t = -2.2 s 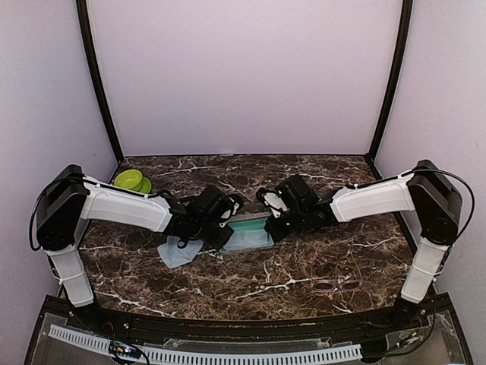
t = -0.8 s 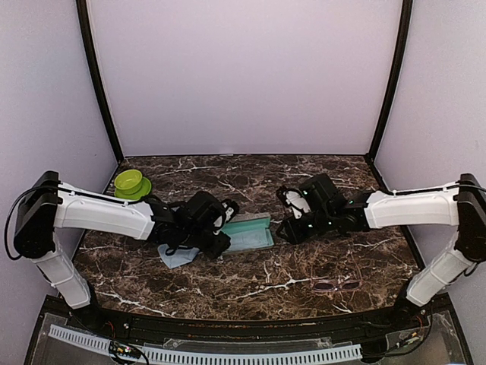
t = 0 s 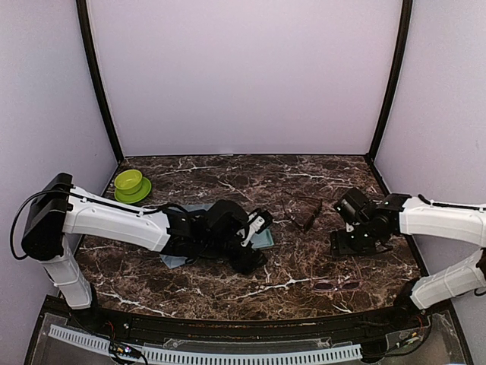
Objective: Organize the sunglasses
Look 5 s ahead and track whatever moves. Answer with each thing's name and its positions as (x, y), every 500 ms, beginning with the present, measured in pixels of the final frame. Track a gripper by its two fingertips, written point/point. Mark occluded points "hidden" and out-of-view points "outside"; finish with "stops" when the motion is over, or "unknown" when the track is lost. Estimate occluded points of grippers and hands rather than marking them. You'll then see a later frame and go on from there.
pink sunglasses: (337, 282) (337, 282) (336, 282) (328, 276) (313, 261) (286, 253) (269, 248) stops
robot's left gripper: (250, 246)/(266, 261) (255, 245)/(269, 260) (256, 245)/(270, 260) (256, 245)/(270, 260) (251, 237)/(267, 252) (240, 216)/(256, 222) (240, 227)/(256, 230) (243, 233)/(259, 237) (255, 234)/(271, 240) (261, 243)/(278, 252) (252, 230)/(274, 241)
robot's right gripper: (332, 251)/(357, 250) (345, 264)/(364, 265) (350, 268)/(360, 269) (353, 267)/(355, 267) (335, 247)/(337, 247) (302, 228)/(303, 227) (294, 223)/(295, 223) stops

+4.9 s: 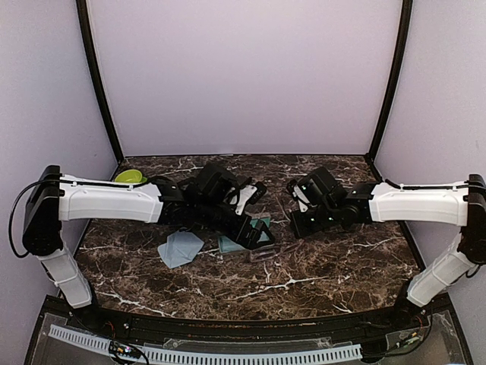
pink sunglasses: (269, 248) (269, 248) (270, 248) (270, 248) (272, 249) (274, 246) (277, 244) stops
robot's left gripper: (252, 231)/(274, 242) (255, 233)/(276, 244) (268, 243)/(286, 255) (271, 252)/(284, 265) (265, 247)/(281, 268) (258, 249)/(274, 254) (264, 261)/(278, 257) (270, 263)/(281, 257) (274, 262)/(282, 257) stops
robot's right gripper: (292, 226)/(293, 226) (292, 226)/(293, 226) (292, 226)/(293, 226) (292, 226)/(293, 226) (295, 231)/(296, 231) (300, 226)/(301, 225) (304, 216)/(305, 215) (305, 218)/(306, 218) (304, 217)/(305, 216) (304, 218)/(305, 217) (303, 222)/(311, 219)

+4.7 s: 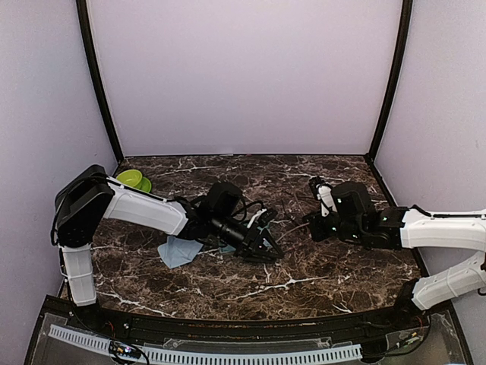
pink sunglasses: (278, 244) (279, 244) (287, 239) (285, 236) (283, 233) (281, 231) (280, 233) (279, 233) (284, 234) stops
robot's left gripper: (275, 262)/(282, 257) (274, 260)/(280, 256) (271, 257)/(277, 255) (271, 253)/(276, 251) (268, 249)/(274, 248) (264, 248)/(272, 248) (264, 247)/(271, 248) (264, 247)/(271, 248) (263, 251)/(270, 254) (267, 249)/(274, 253) (267, 248)/(275, 252)
robot's right gripper: (303, 219)/(306, 218) (304, 223)/(314, 219) (309, 221)/(327, 214) (313, 223)/(332, 215) (319, 217)/(337, 210) (298, 215)/(316, 209) (297, 218)/(314, 212) (299, 225)/(317, 220) (305, 209)/(323, 206) (304, 202)/(320, 200) (292, 214)/(307, 211)

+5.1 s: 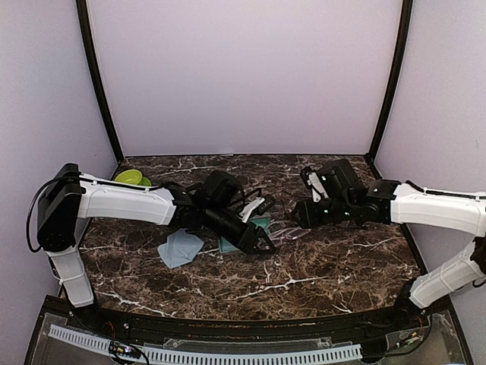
pink sunglasses: (286, 235) (286, 234) (274, 242) stops
robot's left gripper: (267, 248)/(274, 252) (266, 248)/(274, 252) (253, 252)/(258, 258) (249, 253)/(250, 259) (251, 253)/(252, 259) (251, 254)/(252, 259) (252, 254)/(252, 259) (252, 254)/(253, 258) (253, 255)/(253, 259) (253, 254)/(254, 259) (247, 254)/(249, 262)
robot's right gripper: (292, 215)/(307, 212) (295, 214)/(312, 210) (294, 212)/(314, 207) (285, 230)/(292, 223) (284, 242)/(288, 234) (283, 244)/(285, 237) (283, 245)/(285, 237) (283, 247)/(285, 241) (284, 247)/(284, 242) (285, 247)/(285, 242) (287, 245)/(289, 241)

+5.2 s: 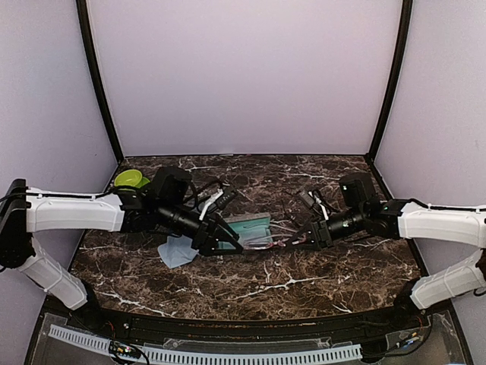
robot's left gripper: (238, 239)/(241, 251) (249, 202)/(256, 217) (269, 228)/(276, 243) (272, 236)/(278, 252) (273, 239)/(278, 255) (272, 229)/(278, 249) (274, 234)/(275, 264) (275, 237)/(276, 265) (271, 230)/(273, 261) (269, 236)/(271, 263) (269, 233)/(271, 253)

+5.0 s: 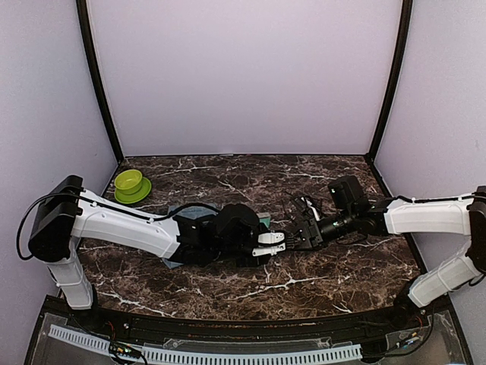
pink sunglasses: (272, 246) (272, 246) (271, 246) (259, 237) (247, 220) (242, 206) (241, 208) (241, 213) stops
robot's left gripper: (269, 233)/(271, 253) (269, 235)/(271, 250) (269, 237)/(271, 249) (262, 236)/(265, 247) (238, 208)/(247, 215) (238, 207)/(247, 208) (238, 211)/(244, 211) (240, 208)/(245, 208) (239, 210)/(244, 210) stops
robot's right gripper: (281, 247)/(286, 248) (281, 246)/(286, 248) (280, 247)/(286, 249) (282, 248)/(291, 250) (279, 224)/(292, 225) (252, 229)/(271, 227) (257, 204)/(279, 205) (239, 186)/(263, 190) (235, 190)/(256, 195) (234, 194)/(250, 197) (236, 193)/(249, 196)

